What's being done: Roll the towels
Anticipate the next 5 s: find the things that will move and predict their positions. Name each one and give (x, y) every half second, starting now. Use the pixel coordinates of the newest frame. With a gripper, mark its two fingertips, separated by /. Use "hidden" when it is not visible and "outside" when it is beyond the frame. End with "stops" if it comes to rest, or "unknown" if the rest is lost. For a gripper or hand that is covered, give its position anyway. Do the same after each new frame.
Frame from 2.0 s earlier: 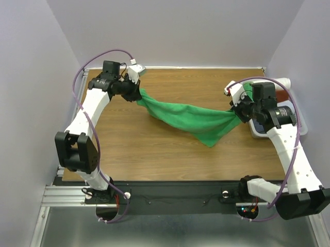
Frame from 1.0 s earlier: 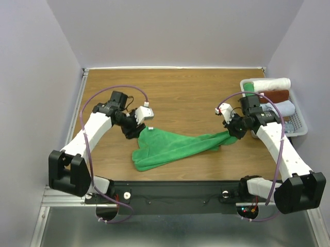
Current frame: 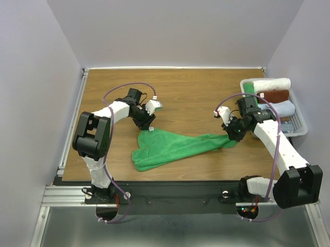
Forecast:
green towel with white tag: (176, 147) (174, 132) (175, 119) (177, 115) (174, 128) (172, 123) (172, 121) (171, 119) stops
robot's left gripper: (145, 123)/(148, 129) (142, 119)/(142, 119) (125, 83)/(125, 83) (109, 98)/(109, 98) (116, 103)/(116, 103) (123, 89)/(125, 90) (114, 89)/(119, 91) (122, 129)/(122, 129) (123, 139)/(123, 139) (120, 141)/(120, 141) (120, 141)/(120, 141)
robot's right gripper: (230, 138)/(230, 138) (231, 132)/(231, 132) (233, 103)/(233, 103) (251, 98)/(251, 98) (226, 102)/(226, 102) (206, 90)/(212, 83) (213, 95)/(222, 87) (218, 126)/(220, 124) (223, 141)/(224, 140) (221, 131)/(222, 130) (219, 136)/(221, 136)

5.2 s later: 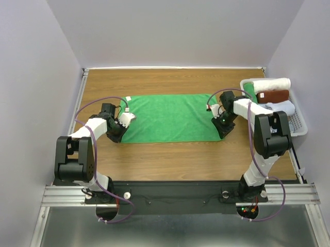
green towel with white tag: (170, 118) (170, 119) (169, 119) (165, 121) (164, 123) (163, 123) (164, 125) stops
robot's left gripper: (120, 141)/(120, 141) (120, 141)/(120, 141) (117, 142)/(117, 142) (112, 144)/(112, 144) (112, 149)/(112, 149) (112, 149)/(112, 149) (112, 149)/(112, 149) (113, 149)/(113, 149) (114, 126)/(118, 128) (113, 96)/(118, 99) (111, 95)/(118, 98)
robot's right gripper: (221, 138)/(223, 137) (223, 140)/(225, 138) (226, 141)/(228, 139) (225, 142)/(226, 140) (218, 134)/(220, 132) (214, 142)/(216, 141) (220, 144)/(221, 142) (219, 152)/(221, 150) (212, 129)/(215, 125) (217, 100)/(220, 98) (212, 102)/(216, 100)

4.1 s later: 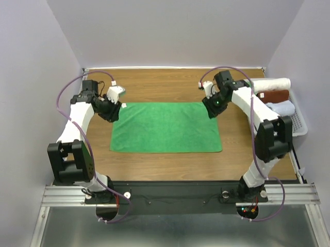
robot's left gripper: (113, 114)/(118, 118) (113, 97)/(118, 99) (111, 95)/(118, 98) (111, 98)/(118, 101) (113, 100)/(119, 102) (115, 103)/(120, 105) (117, 102)/(119, 103) (120, 102)/(120, 102) (118, 93)/(118, 93) (114, 98)/(114, 98) (112, 112)/(112, 112)
robot's right gripper: (211, 117)/(215, 114) (215, 99)/(219, 97) (212, 103)/(215, 102) (212, 104)/(213, 104) (212, 104)/(212, 104) (212, 104)/(212, 104) (212, 104)/(212, 104) (212, 103)/(212, 103) (213, 98)/(213, 98) (217, 97)/(217, 97) (217, 108)/(217, 108)

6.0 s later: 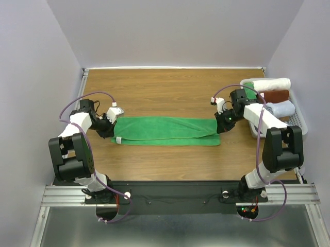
robot's left gripper: (113, 135)/(113, 135) (109, 131)/(109, 131) (110, 135)/(110, 135) (108, 137)/(111, 141) (107, 124)/(110, 128) (109, 127)/(113, 130) (141, 127)/(143, 133) (144, 125)/(146, 131) (148, 136)/(150, 140) (148, 140)/(149, 143) (148, 142)/(148, 142)
robot's right gripper: (217, 132)/(217, 132) (219, 130)/(219, 130) (219, 138)/(219, 138) (218, 144)/(222, 140) (215, 128)/(218, 126) (215, 131)/(220, 129) (214, 128)/(219, 127) (213, 127)/(216, 126) (215, 129)/(218, 128) (217, 128)/(217, 128) (218, 123)/(218, 123)

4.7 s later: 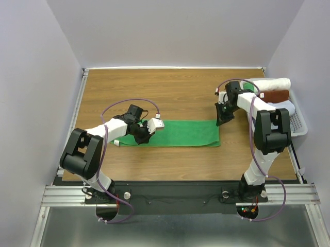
robot's left gripper: (148, 141)/(148, 142) (148, 141)/(148, 142) (148, 141)/(149, 142) (148, 141)/(149, 142) (148, 141)/(149, 142) (148, 141)/(149, 142) (148, 141)/(149, 143) (136, 135)/(138, 140) (111, 133)/(113, 138) (111, 125)/(113, 128) (119, 129)/(122, 131)
robot's right gripper: (217, 125)/(217, 125) (218, 125)/(218, 125) (219, 123)/(222, 122) (216, 139)/(221, 138) (214, 145)/(219, 144) (217, 144)/(217, 144) (220, 143)/(220, 143) (220, 146)/(220, 146) (219, 146)/(220, 146) (219, 132)/(223, 131) (214, 128)/(216, 128)

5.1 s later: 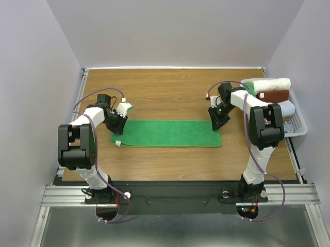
green towel with white tag: (166, 134) (166, 131) (167, 129) (167, 129) (168, 129) (175, 129) (169, 129) (164, 129) (161, 129) stops
robot's left gripper: (120, 131)/(122, 133) (121, 130)/(125, 132) (118, 115)/(127, 120) (117, 115)/(127, 120) (117, 115)/(127, 119) (117, 115)/(127, 119) (116, 113)/(129, 119) (115, 115)/(128, 120) stops
robot's right gripper: (214, 130)/(216, 129) (213, 119)/(218, 118) (218, 126)/(223, 126) (215, 126)/(219, 126) (217, 127)/(217, 127) (222, 125)/(222, 125) (199, 124)/(199, 124) (184, 128)/(184, 128) (177, 128)/(177, 128) (174, 128)/(174, 128) (172, 130)/(172, 130)

